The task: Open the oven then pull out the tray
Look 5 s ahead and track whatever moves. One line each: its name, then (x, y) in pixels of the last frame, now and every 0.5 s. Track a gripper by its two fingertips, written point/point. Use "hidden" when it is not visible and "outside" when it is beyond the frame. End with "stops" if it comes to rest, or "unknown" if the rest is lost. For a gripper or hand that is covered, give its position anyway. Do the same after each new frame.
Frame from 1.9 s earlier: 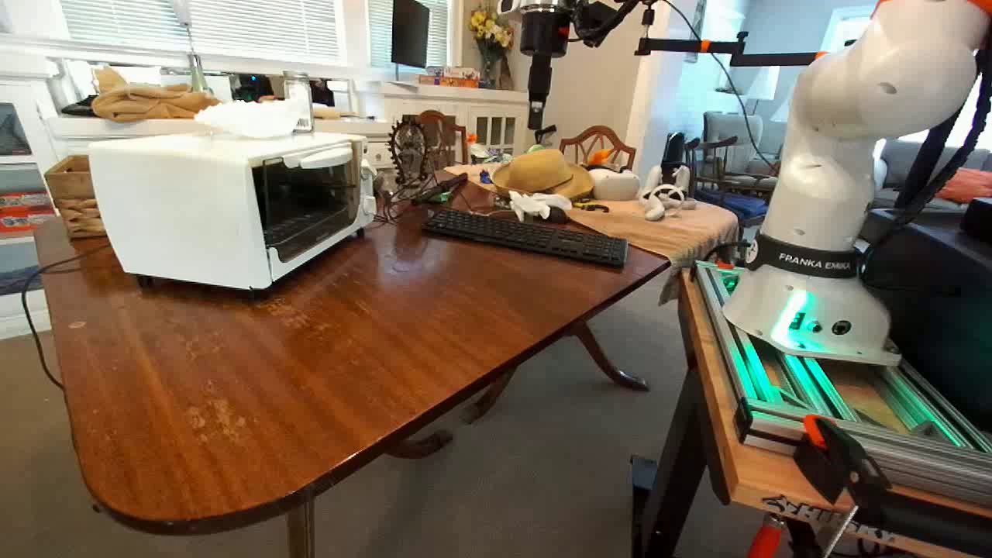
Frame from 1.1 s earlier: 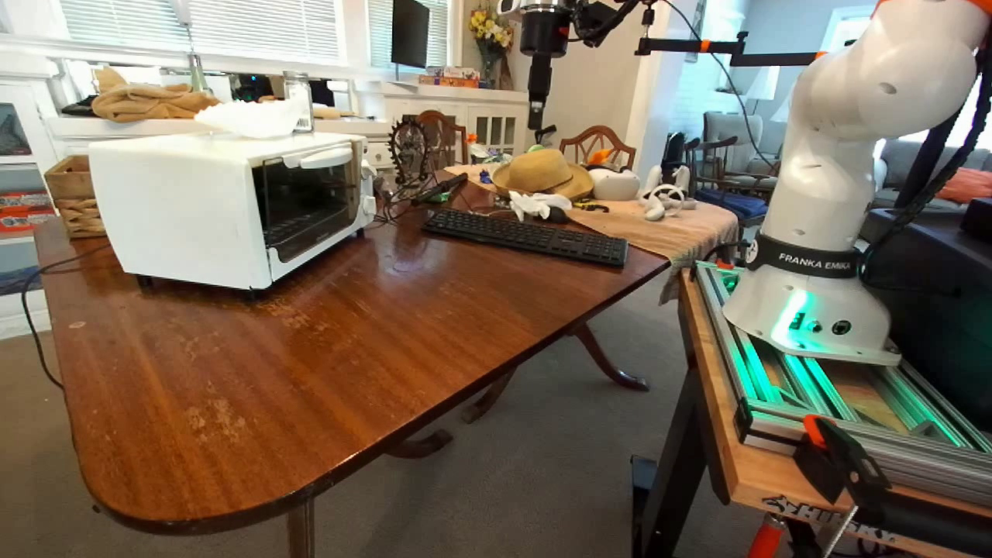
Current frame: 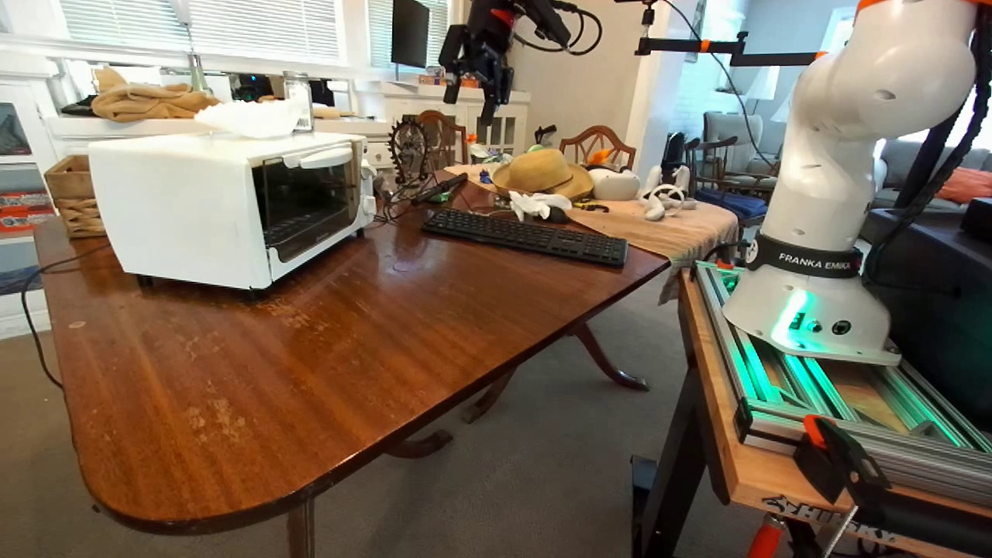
gripper: (484, 126)/(452, 106) (470, 126)/(432, 103) (470, 126)/(432, 103) (445, 119)/(400, 85) (430, 139)/(382, 109) (400, 160)/(356, 130) (390, 167)/(349, 136) (380, 168)/(339, 136) (374, 178)/(332, 148) (377, 184)/(335, 155) (393, 198)/(349, 175)

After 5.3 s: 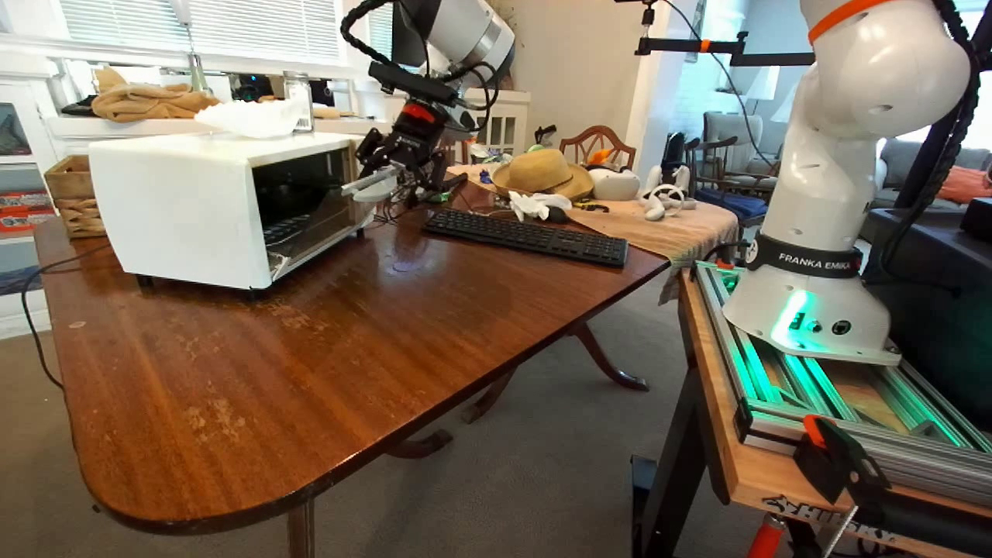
glass oven door with white handle: (338, 223) (355, 257) stops
gripper: (408, 209)/(363, 191) (427, 254)/(388, 242) (417, 252)/(381, 238) (428, 183)/(379, 161) (477, 146)/(417, 126) (502, 151)/(452, 138) (494, 150)/(443, 137) (476, 182)/(421, 162) (449, 198)/(402, 167) (432, 217)/(389, 184) (421, 213)/(379, 179)

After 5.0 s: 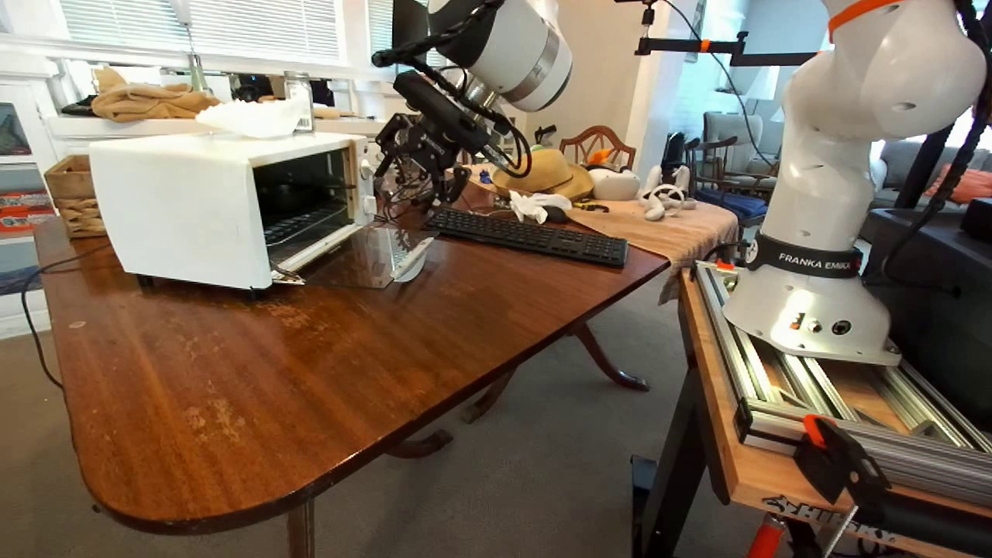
gripper: (421, 213)/(379, 179) (400, 210)/(360, 174) (371, 223)/(330, 187) (363, 231)/(323, 194) (359, 227)/(319, 189) (347, 230)/(311, 196) (327, 220)/(309, 202) (316, 217)/(296, 198) (310, 221)/(294, 206) (295, 213)/(295, 213) (287, 222)/(287, 222)

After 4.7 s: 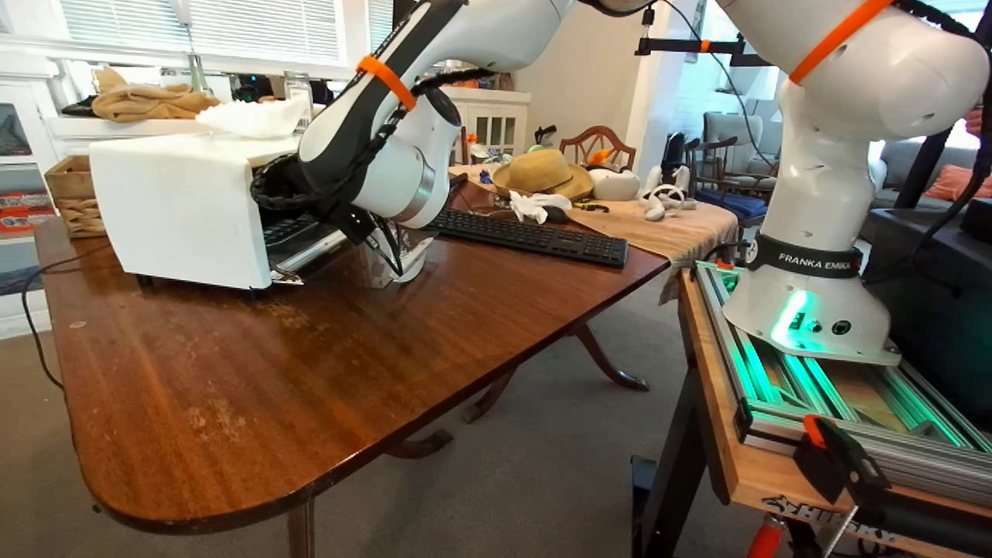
gripper: (293, 215)/(292, 214) (285, 225)/(285, 225) (296, 227)/(275, 208) (305, 227)/(280, 202) (304, 223)/(295, 215) (304, 227)/(304, 226) (301, 232)/(297, 227) (304, 236)/(300, 228) (338, 242)/(338, 242) (368, 244)/(358, 231) (352, 234)/(330, 211)

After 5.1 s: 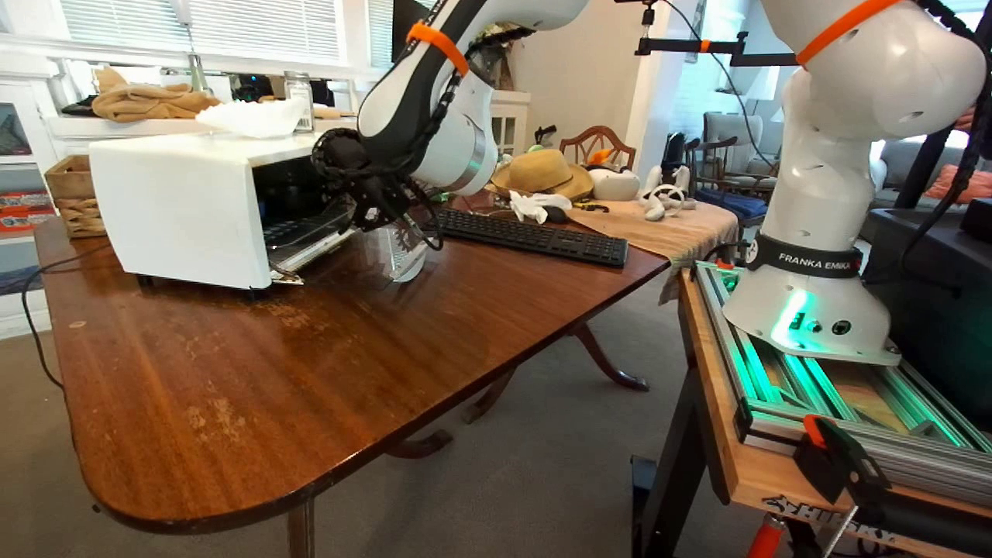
gripper: (341, 231)/(322, 213) (322, 236)/(308, 224) (317, 240)/(300, 225) (310, 237)/(298, 227) (310, 237)/(299, 227) (314, 242)/(303, 231) (318, 250)/(307, 239) (332, 254)/(322, 242) (335, 255)/(325, 243) (335, 255)/(325, 244) (341, 261)/(325, 243)

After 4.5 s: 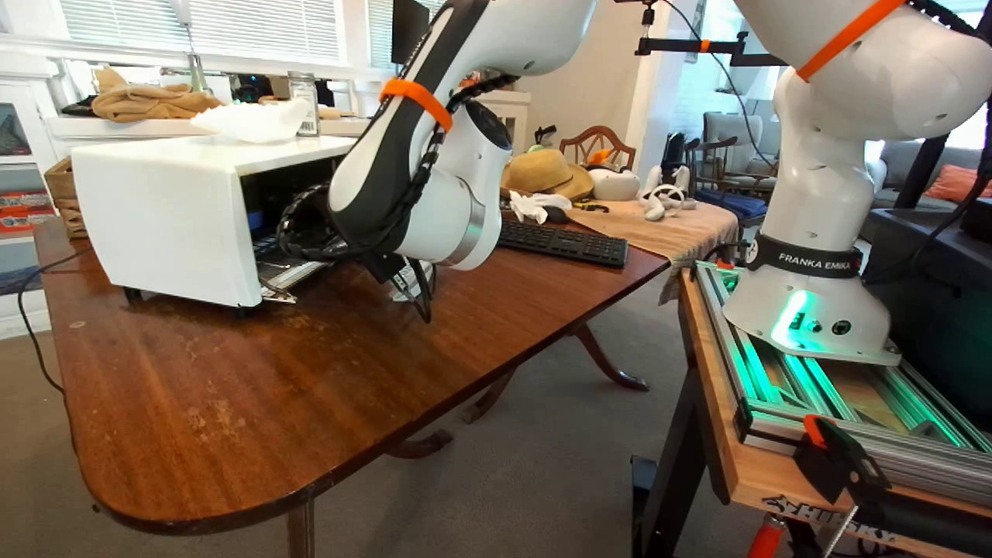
gripper: (335, 255)/(325, 244) (342, 262)/(325, 243) (352, 267)/(315, 223) (367, 265)/(339, 233) (364, 224)/(349, 204) (346, 218)/(331, 200) (328, 223)/(314, 207) (321, 224)/(316, 219) (321, 224)/(316, 219) (316, 228)/(311, 222) (317, 235)/(313, 228)

